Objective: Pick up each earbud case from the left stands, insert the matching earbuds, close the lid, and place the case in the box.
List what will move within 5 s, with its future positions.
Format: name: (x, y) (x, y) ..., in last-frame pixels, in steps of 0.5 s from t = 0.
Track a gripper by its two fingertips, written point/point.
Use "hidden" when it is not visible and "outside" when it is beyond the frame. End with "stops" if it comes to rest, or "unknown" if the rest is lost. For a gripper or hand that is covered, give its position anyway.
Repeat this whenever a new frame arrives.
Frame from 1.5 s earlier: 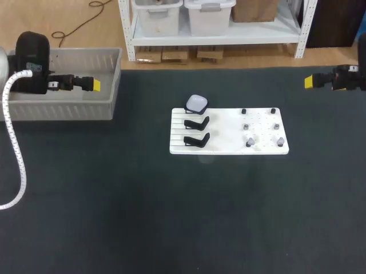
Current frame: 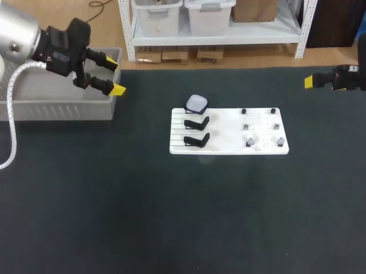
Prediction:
robot's left gripper: (116, 68)/(122, 90) (118, 67)/(123, 89) (138, 63)/(135, 90) (153, 70)/(149, 94) (163, 80)/(158, 102) (178, 89)/(174, 111) (184, 94)/(182, 114) (190, 94)/(188, 114) (193, 94)/(191, 111) (197, 96)/(195, 108) (198, 96)/(196, 110)

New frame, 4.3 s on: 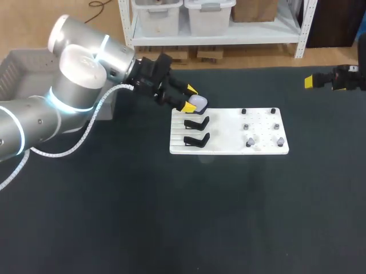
lavender earbud case: (197, 103) (197, 103) (197, 103) (198, 101) (196, 87) (193, 80) (190, 74) (188, 74) (187, 73) (191, 75) (201, 76)
robot's left gripper: (196, 96)/(194, 108) (198, 97)/(196, 109) (198, 98)/(196, 110) (198, 102)/(197, 107) (197, 88)/(195, 93) (197, 80)/(195, 87) (191, 71)/(189, 78) (189, 71)/(188, 78) (189, 73)/(188, 79) (191, 75)/(191, 81) (205, 76)/(204, 82)
robot's right gripper: (307, 85)/(333, 87) (307, 85)/(333, 87) (307, 85)/(333, 87) (307, 85)/(333, 87) (307, 85)/(333, 87) (307, 85)/(333, 87) (307, 85)/(333, 87) (307, 85)/(333, 87) (307, 85)/(333, 87) (300, 82)/(326, 81) (289, 89)/(314, 81)

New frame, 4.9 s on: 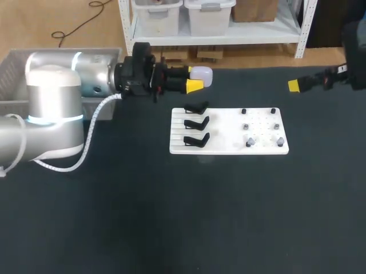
robot's right gripper: (292, 87)/(317, 79) (269, 94)/(293, 84) (232, 92)/(256, 80) (209, 89)/(232, 77) (202, 85)/(225, 75) (202, 83)/(224, 74) (202, 79)/(225, 71) (205, 69)/(229, 60) (221, 53)/(246, 41) (257, 78)/(283, 61) (284, 111)/(315, 95)

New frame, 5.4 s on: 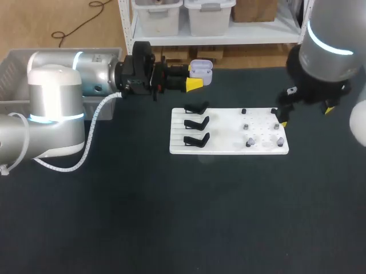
robot's right gripper: (286, 123)/(322, 111) (275, 138)/(312, 130) (272, 141)/(309, 132) (273, 139)/(311, 131) (267, 143)/(304, 135) (268, 141)/(300, 134) (275, 143)/(290, 140) (274, 145)/(287, 141) (277, 143)/(288, 139) (278, 145)/(287, 142) (280, 145)/(287, 143)

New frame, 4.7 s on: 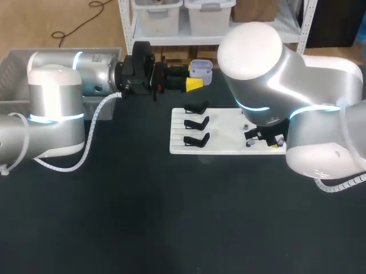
lavender earbud: (280, 141) (281, 142) (284, 128) (287, 104) (272, 91) (258, 78) (245, 67) (237, 65) (229, 62) (220, 61) (216, 60)
robot's right gripper: (279, 144)/(287, 142) (280, 145)/(287, 143) (282, 131)/(289, 130) (285, 107)/(293, 106) (278, 102)/(286, 101) (263, 86)/(271, 86) (242, 69)/(250, 68) (231, 69)/(239, 69) (230, 64)/(238, 64) (218, 63)/(225, 63) (213, 60)/(220, 61)

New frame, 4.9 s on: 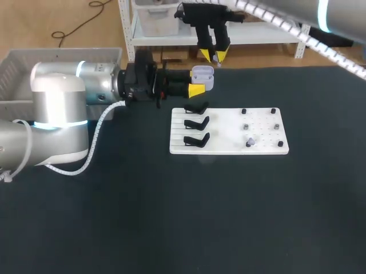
lavender earbud: (217, 60) (214, 58) (205, 66) (205, 69) (205, 72) (206, 75) stops
robot's right gripper: (214, 60)/(221, 61) (211, 59)/(218, 59) (203, 66)/(210, 67) (204, 71)/(211, 71) (204, 73)/(210, 73) (205, 74)/(212, 75) (204, 77)/(210, 77) (197, 71)/(215, 73) (199, 45)/(231, 49) (227, 70)/(259, 73) (238, 84)/(278, 90)

